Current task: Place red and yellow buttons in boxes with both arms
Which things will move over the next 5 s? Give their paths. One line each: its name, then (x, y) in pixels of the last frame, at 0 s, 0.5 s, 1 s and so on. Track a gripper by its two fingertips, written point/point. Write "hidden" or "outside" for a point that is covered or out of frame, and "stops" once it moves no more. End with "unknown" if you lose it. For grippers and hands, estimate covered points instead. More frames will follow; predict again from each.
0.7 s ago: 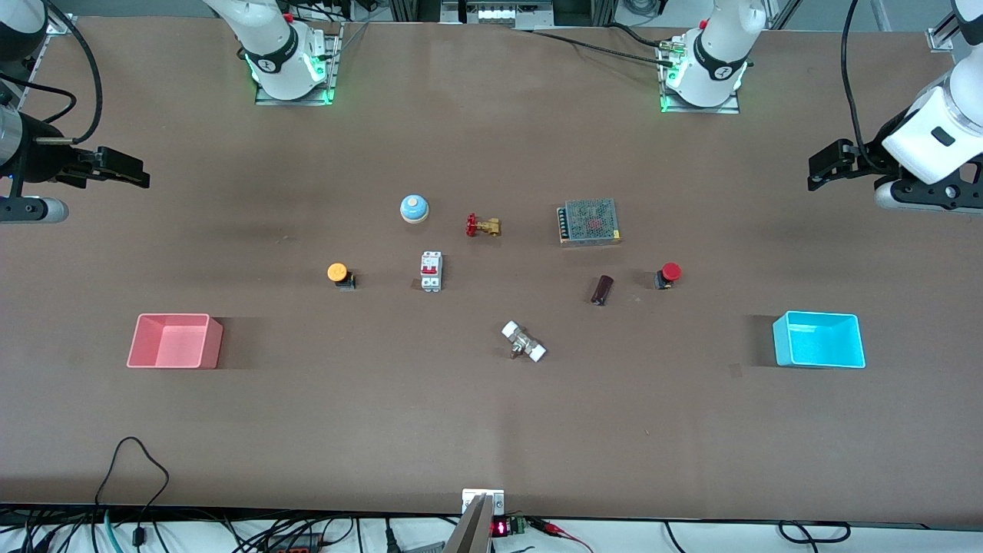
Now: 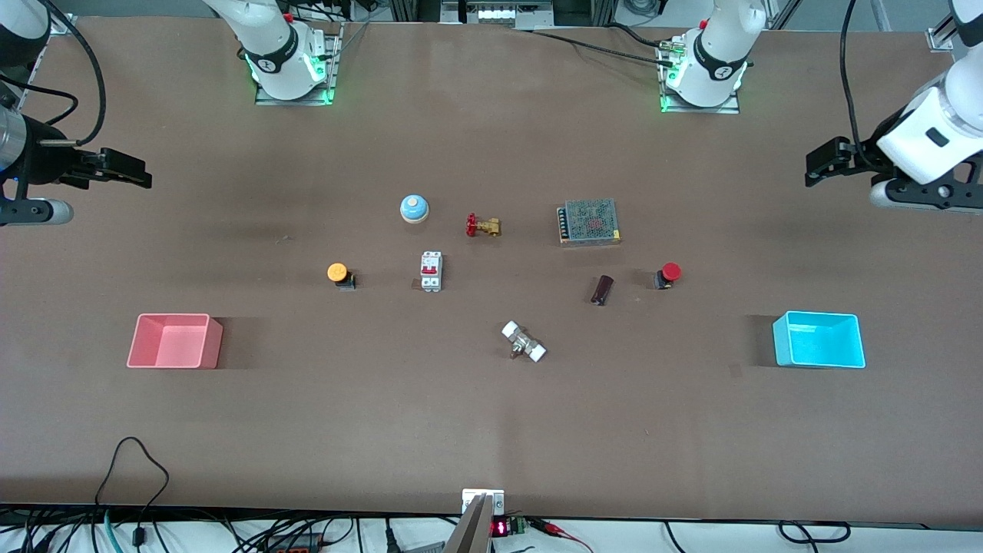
red push button: (668, 275) (668, 275) (668, 275) (668, 275) hidden hidden hidden hidden (831, 330) (826, 333) (819, 337)
robot's left gripper: (808, 182)/(869, 187) (756, 194)/(810, 200) (687, 257)/(735, 258) (655, 276)/(696, 276) (643, 279)/(682, 280) (647, 280)/(674, 281) (660, 285)/(675, 285) (722, 299)/(740, 298) (804, 332)/(823, 333) (816, 346)/(834, 347) (808, 343)/(825, 344)
robot's right gripper: (90, 183)/(147, 182) (130, 206)/(184, 205) (226, 240)/(274, 239) (276, 251)/(320, 250) (303, 265)/(344, 265) (313, 269)/(353, 269) (319, 267)/(359, 268) (324, 268)/(357, 269) (324, 270)/(358, 271) (331, 275)/(356, 275) (336, 277)/(351, 277)

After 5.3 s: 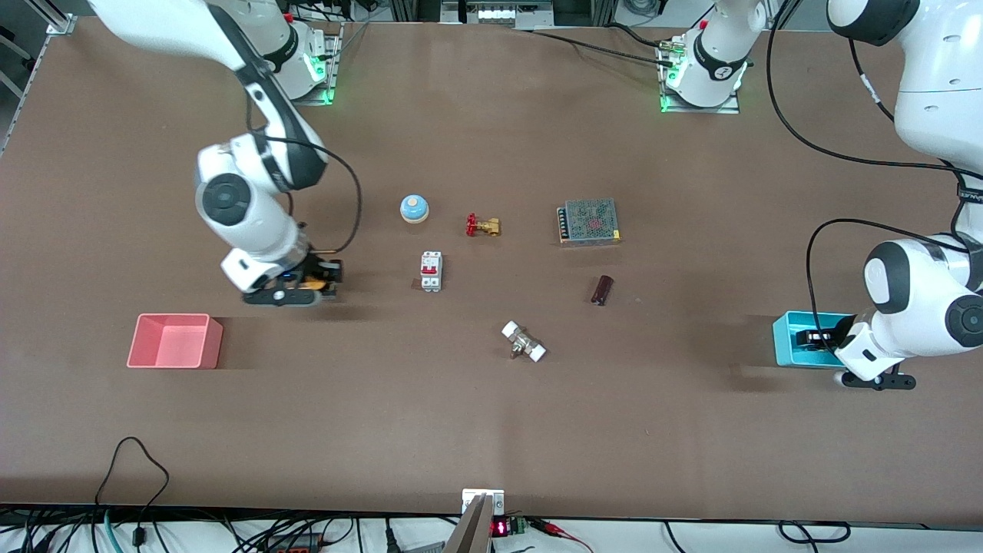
yellow push button: (318, 284) (231, 301) (172, 319) (161, 332) (161, 337) (169, 339) stops
robot's left gripper: (804, 342)/(821, 343) (800, 342)/(825, 343) (798, 341)/(839, 342) (809, 322)/(856, 325) (787, 273)/(841, 278) (778, 229)/(841, 233) (815, 196)/(880, 200) (811, 195)/(873, 200) stops
robot's right gripper: (312, 284)/(328, 284) (223, 299)/(241, 298) (160, 317)/(178, 315) (152, 331)/(169, 330) (161, 336)/(178, 335) (165, 337)/(184, 336) (159, 337)/(188, 334) (134, 323)/(179, 320) (89, 292)/(141, 285) (59, 215)/(120, 205) (73, 196)/(133, 187)

